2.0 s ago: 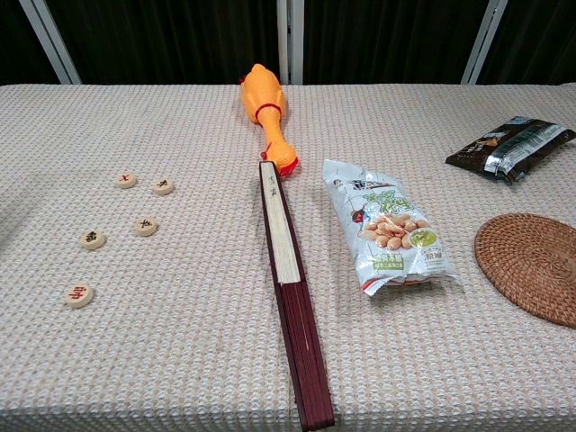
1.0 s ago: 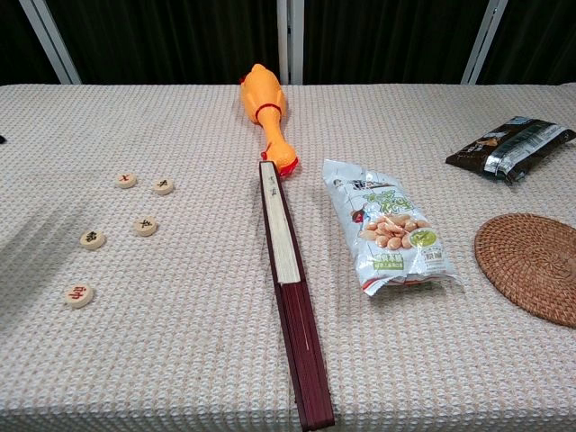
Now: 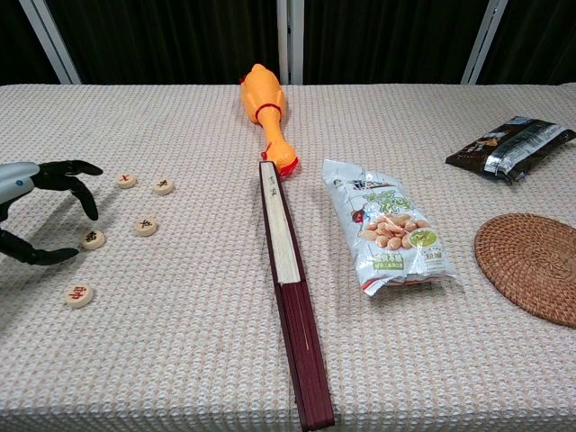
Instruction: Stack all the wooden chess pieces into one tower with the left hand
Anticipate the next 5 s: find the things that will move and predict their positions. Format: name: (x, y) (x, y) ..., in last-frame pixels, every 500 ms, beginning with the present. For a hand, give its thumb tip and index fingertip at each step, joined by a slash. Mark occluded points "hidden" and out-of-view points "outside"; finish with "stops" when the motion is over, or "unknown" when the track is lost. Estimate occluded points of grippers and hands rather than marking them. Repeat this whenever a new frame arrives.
wooden chess piece with black character: (92, 239) (92, 239) (89, 241) (98, 191) (106, 177) (119, 176) (120, 175) (118, 173) (118, 173) (119, 173) (123, 175)
left robot hand: (77, 252)/(95, 219) (90, 254)/(103, 228) (91, 254)/(99, 233) (99, 203)/(108, 184) (108, 186)/(114, 170) (121, 185)/(127, 170) (123, 183)/(134, 167) (125, 181)/(140, 161) (109, 184)/(129, 154) (92, 196)/(113, 168) (99, 199)/(118, 171)

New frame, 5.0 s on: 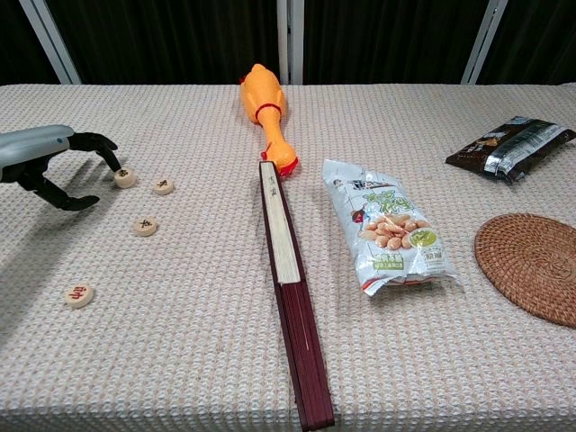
wooden chess piece with black character: (163, 186) (163, 186) (163, 186) (163, 186) (163, 187) (156, 182) (138, 164) (120, 168) (122, 172) (124, 170) (126, 170)
left robot hand: (99, 199)/(118, 171) (117, 188)/(140, 146) (156, 198)/(174, 171) (160, 199)/(174, 179) (161, 198)/(171, 182) (157, 191)/(165, 176) (138, 172)/(147, 158) (120, 176)/(129, 163) (121, 181)/(131, 167) (122, 178)/(133, 163) (127, 177)/(141, 158)

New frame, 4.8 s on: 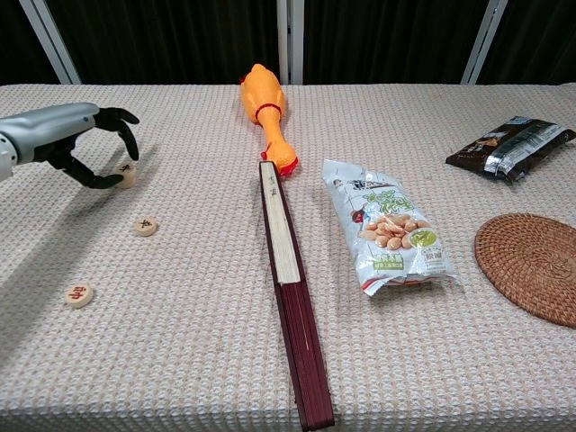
left robot hand: (123, 177)/(136, 160) (132, 175)/(148, 156) (131, 185)/(146, 167) (128, 192)/(143, 174) (125, 192)/(140, 174) (123, 190)/(138, 173) (122, 189)/(137, 172) (135, 198)/(152, 173) (145, 228)/(166, 202) (144, 235)/(160, 212) (142, 235)/(153, 216)

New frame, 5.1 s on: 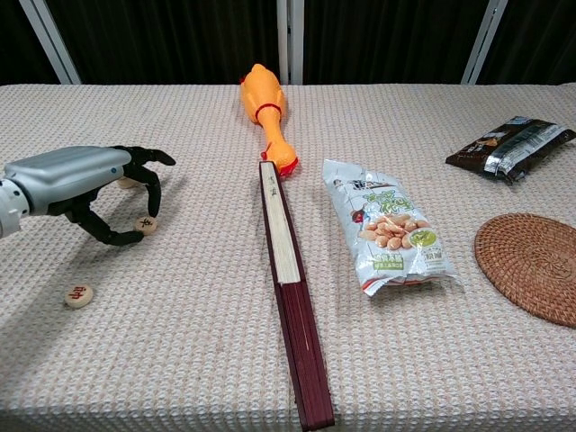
wooden chess piece with black character: (146, 225) (143, 193) (118, 152) (107, 159) (110, 163) (112, 164) (115, 165) stops
left robot hand: (143, 235)/(153, 217) (140, 203)/(150, 184) (116, 161)/(124, 144) (105, 166)/(112, 150) (108, 170)/(114, 154) (111, 171)/(118, 156) (114, 172)/(121, 157) (116, 172)/(125, 156) (111, 167)/(123, 147) (90, 233)/(109, 202) (76, 290)/(100, 253)

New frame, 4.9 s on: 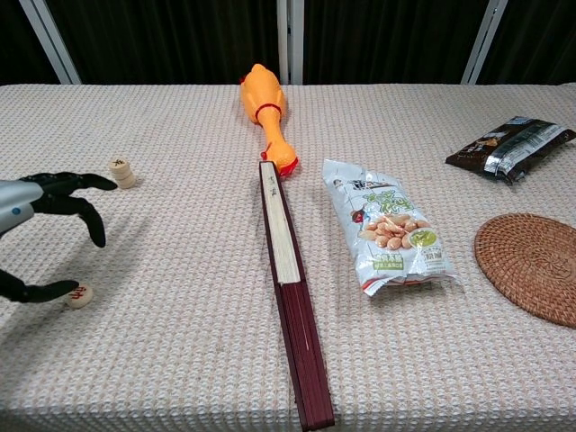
wooden chess piece with red character: (78, 295) (78, 295) (78, 295) (79, 296) (76, 284) (58, 219) (78, 164) (100, 149) (110, 154) stops
left robot hand: (78, 284)/(102, 247) (69, 314)/(94, 276) (69, 312)/(87, 281) (70, 308)/(82, 284) (66, 295)/(78, 272) (49, 231)/(59, 208) (71, 174)/(78, 154) (95, 158)/(99, 141) (104, 162)/(108, 146) (105, 163)/(109, 148) (105, 166)/(108, 151)

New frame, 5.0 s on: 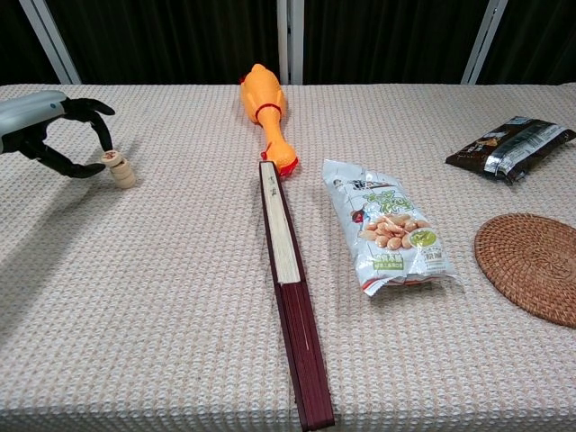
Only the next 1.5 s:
robot's left hand: (111, 135) (113, 136) (115, 138) (63, 132)

